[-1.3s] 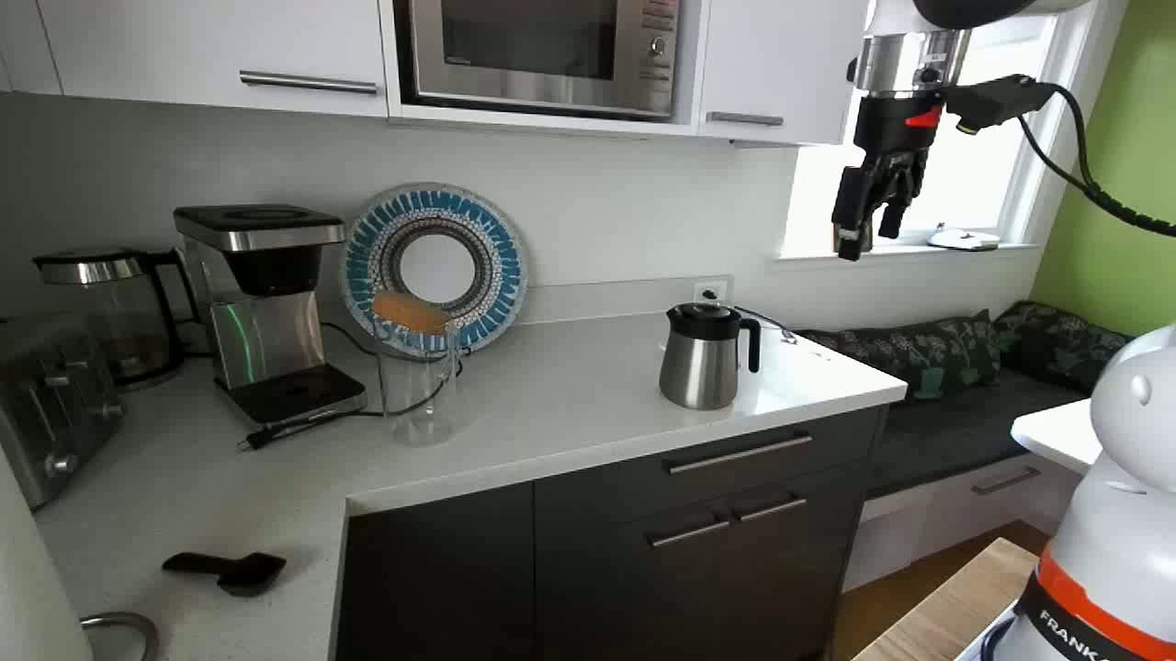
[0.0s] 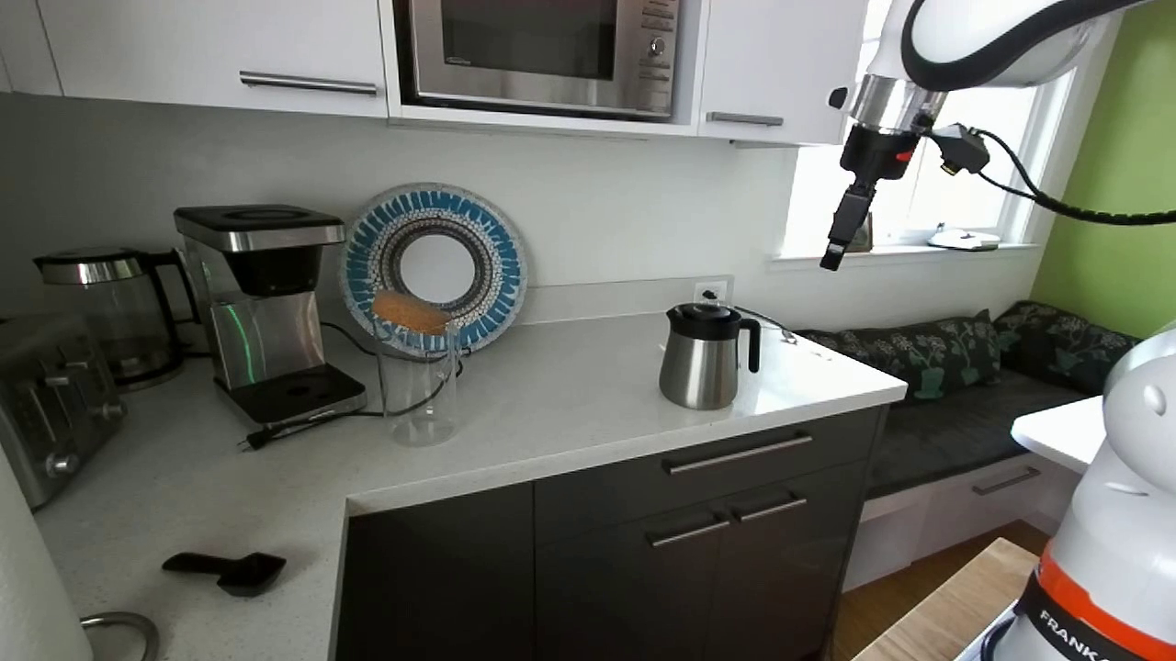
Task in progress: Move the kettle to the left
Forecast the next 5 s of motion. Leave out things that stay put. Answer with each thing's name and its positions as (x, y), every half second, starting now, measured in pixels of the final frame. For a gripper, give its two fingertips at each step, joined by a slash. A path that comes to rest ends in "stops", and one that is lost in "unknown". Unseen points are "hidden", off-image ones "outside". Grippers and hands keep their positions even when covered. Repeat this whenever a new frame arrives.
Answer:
steel kettle with black handle: (704, 356) (704, 356) (704, 356) (704, 356) (704, 356) (704, 356) (704, 356) (700, 355) (696, 353) (690, 350) (650, 346)
gripper: (837, 248)/(828, 269) (822, 269)/(819, 289) (821, 269)/(816, 288) (812, 282)/(808, 300) (801, 297)/(798, 312) (787, 304)/(786, 319) (768, 310)/(768, 324) (750, 315)/(750, 328) (743, 328)/(744, 334) (733, 327)/(734, 333) (693, 324)/(690, 329)

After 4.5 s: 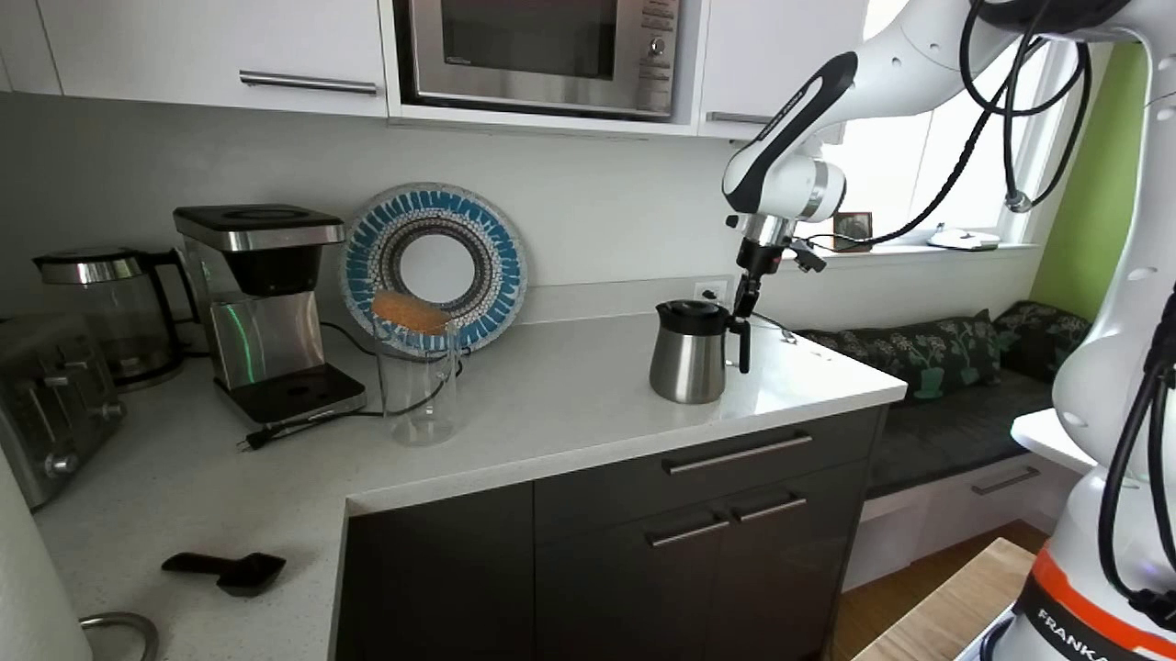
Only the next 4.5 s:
steel kettle with black handle: (693, 351) (652, 346) (614, 343) (588, 342) (586, 342) (580, 342) (560, 340) (550, 339) stops
gripper: (735, 327)/(735, 333) (696, 324)/(693, 329) (647, 320)/(642, 325) (624, 318)/(618, 323) (624, 318)/(618, 323) (616, 318)/(611, 323) (593, 317)/(588, 322) (581, 308)/(573, 317) (595, 303)/(580, 315) (649, 297)/(629, 306)

